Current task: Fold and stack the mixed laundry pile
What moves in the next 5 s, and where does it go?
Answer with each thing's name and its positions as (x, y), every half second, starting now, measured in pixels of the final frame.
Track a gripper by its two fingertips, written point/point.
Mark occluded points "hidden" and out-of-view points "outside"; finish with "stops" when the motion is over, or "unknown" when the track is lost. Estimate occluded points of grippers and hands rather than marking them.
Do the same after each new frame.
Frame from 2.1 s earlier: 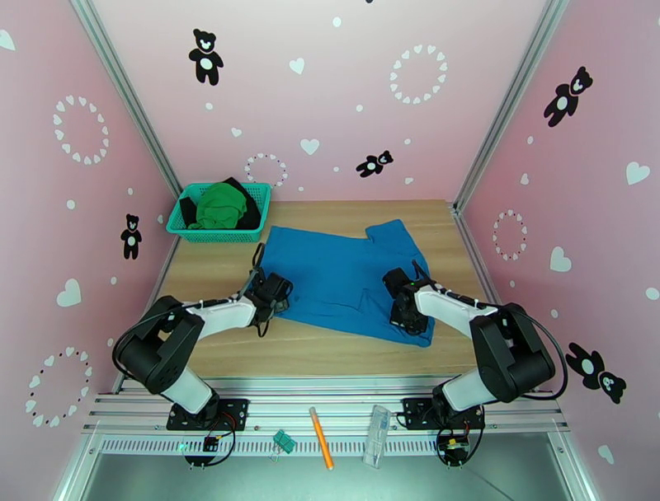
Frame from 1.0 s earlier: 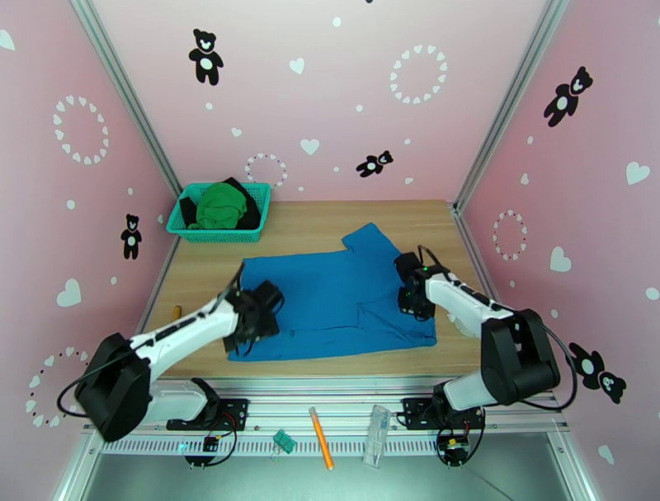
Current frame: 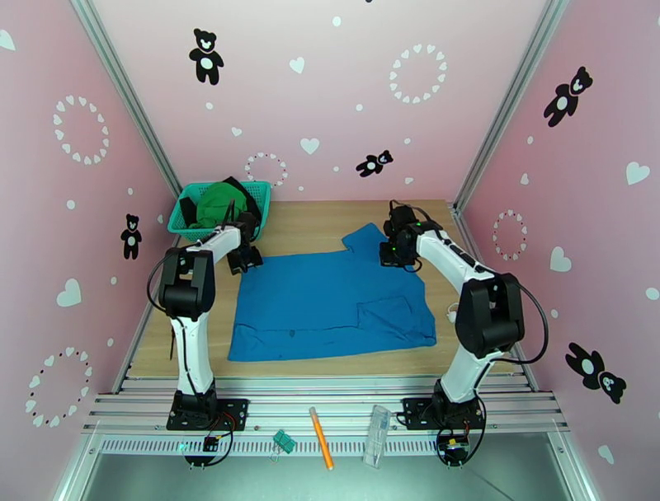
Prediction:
left gripper: (244, 272)/(259, 262) (247, 270)/(255, 264) (249, 269)/(254, 265) (249, 269)/(254, 265) (249, 269)/(254, 265) (249, 269)/(254, 265) (252, 267)/(256, 263) (253, 255)/(257, 252) (253, 264)/(257, 261) (253, 281)/(257, 278) (246, 282)/(254, 276)
right gripper: (382, 261)/(395, 267) (375, 238)/(388, 243) (375, 231)/(389, 236) (380, 235)/(393, 240) (384, 238)/(397, 243) (382, 240)/(390, 244) (390, 236)/(394, 238) (393, 240)/(397, 242) (397, 249)/(401, 252) (403, 268)/(407, 270) (401, 268)/(408, 271)

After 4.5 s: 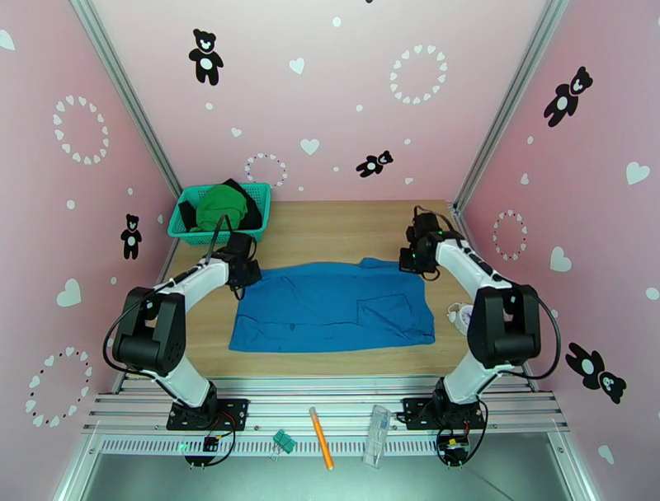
left gripper: (253, 281)/(257, 278) (246, 282)/(254, 276) (240, 282)/(252, 274) (238, 282)/(251, 273) (238, 282)/(252, 273) (238, 281)/(252, 272) (237, 282)/(251, 273) (240, 285)/(254, 275) stops

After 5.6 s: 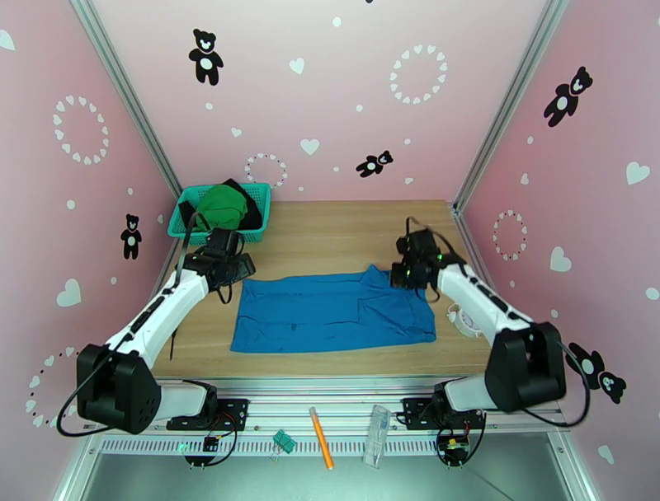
left gripper: (238, 282)/(253, 273) (239, 289)/(253, 279) (239, 295)/(254, 285) (237, 292)/(251, 282) (237, 292)/(251, 281) (243, 284)/(257, 274) (248, 286)/(261, 277) (250, 297)/(257, 291) (251, 308)/(255, 303) (248, 311)/(256, 305) (242, 303)/(257, 293)
right gripper: (396, 283)/(400, 286) (392, 292)/(400, 295) (386, 293)/(398, 298) (377, 302)/(384, 306) (376, 320)/(383, 323) (379, 303)/(392, 309) (384, 299)/(396, 307) (384, 303)/(397, 310) (387, 301)/(399, 308) (390, 284)/(401, 290) (391, 260)/(397, 263)

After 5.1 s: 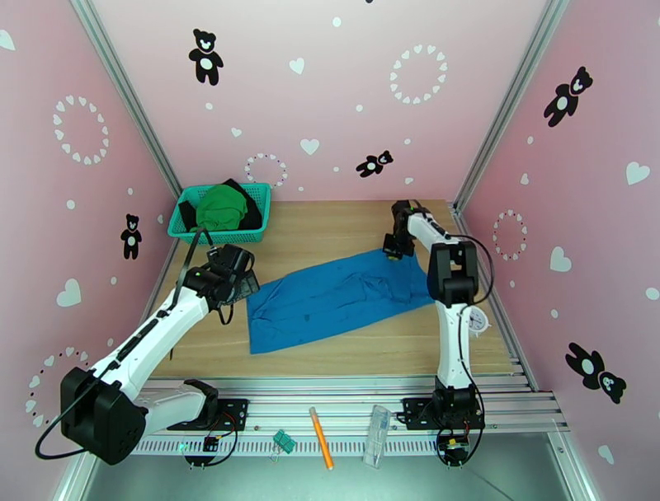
blue t-shirt: (338, 299) (353, 279) (355, 278) (352, 277) (349, 276) (346, 275) (355, 275) (363, 274) stops
left gripper: (241, 301)/(257, 291) (257, 300)/(271, 290) (267, 292)/(282, 282) (266, 293)/(277, 285) (265, 294)/(273, 288) (264, 295)/(268, 291) (299, 274)/(303, 271) (334, 254)/(338, 250) (323, 252)/(331, 249) (311, 251)/(323, 248) (306, 249)/(320, 247)
right gripper: (391, 256)/(396, 258) (400, 238)/(405, 240) (326, 278)/(336, 292) (302, 301)/(311, 311) (278, 324)/(285, 331) (255, 347)/(260, 350) (302, 323)/(307, 326) (350, 299)/(354, 301) (353, 296)/(359, 301) (357, 293)/(364, 300) (350, 292)/(359, 299)

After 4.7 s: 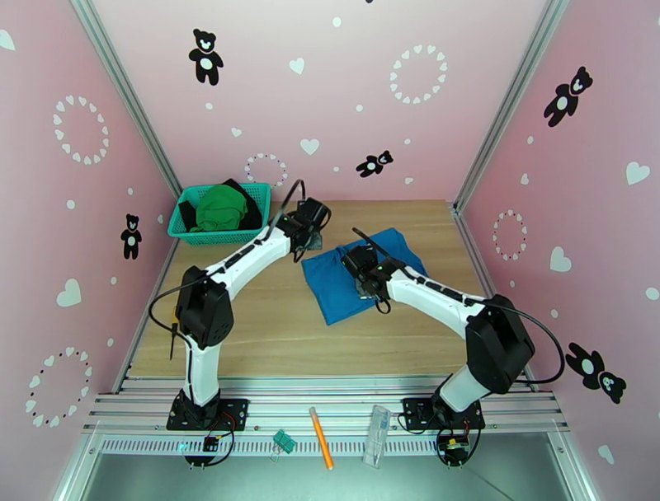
left gripper: (307, 250)/(321, 247) (305, 249)/(319, 246) (304, 247)/(317, 244) (304, 252)/(317, 249) (312, 274)/(322, 269) (320, 282)/(326, 278) (321, 285)/(327, 281) (323, 288)/(328, 285) (323, 286)/(328, 283) (321, 263)/(326, 260) (319, 245)/(324, 243)
right gripper: (358, 292)/(366, 300) (345, 291)/(354, 298) (332, 291)/(342, 296) (322, 289)/(332, 293) (333, 282)/(342, 286) (357, 281)/(364, 284) (376, 272)/(382, 275) (394, 264)/(400, 267) (405, 262)/(410, 265) (389, 288)/(395, 292) (372, 299)/(384, 308)

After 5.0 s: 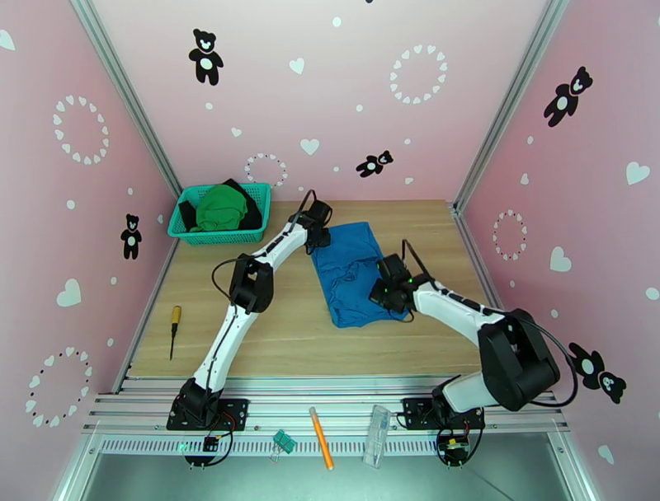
blue t-shirt: (357, 275) (357, 275) (357, 275) (357, 275) (355, 275) (349, 276) (345, 274) (342, 272) (343, 260) (340, 251) (337, 249)
left gripper: (319, 245)/(324, 243) (327, 268)/(343, 243) (334, 316)/(322, 295) (340, 320)/(325, 307) (337, 316)/(330, 309) (327, 315)/(324, 311) (321, 313)/(318, 309) (318, 310)/(315, 305) (318, 280)/(317, 276) (319, 248)/(322, 246) (317, 235)/(326, 234)
right gripper: (372, 299)/(384, 308) (406, 250)/(415, 271) (398, 263)/(408, 283) (395, 269)/(406, 289) (396, 286)/(407, 301) (391, 319)/(400, 326) (386, 320)/(393, 324) (383, 311)/(389, 314) (381, 277)/(385, 280) (374, 249)/(378, 252) (367, 241)/(373, 248)

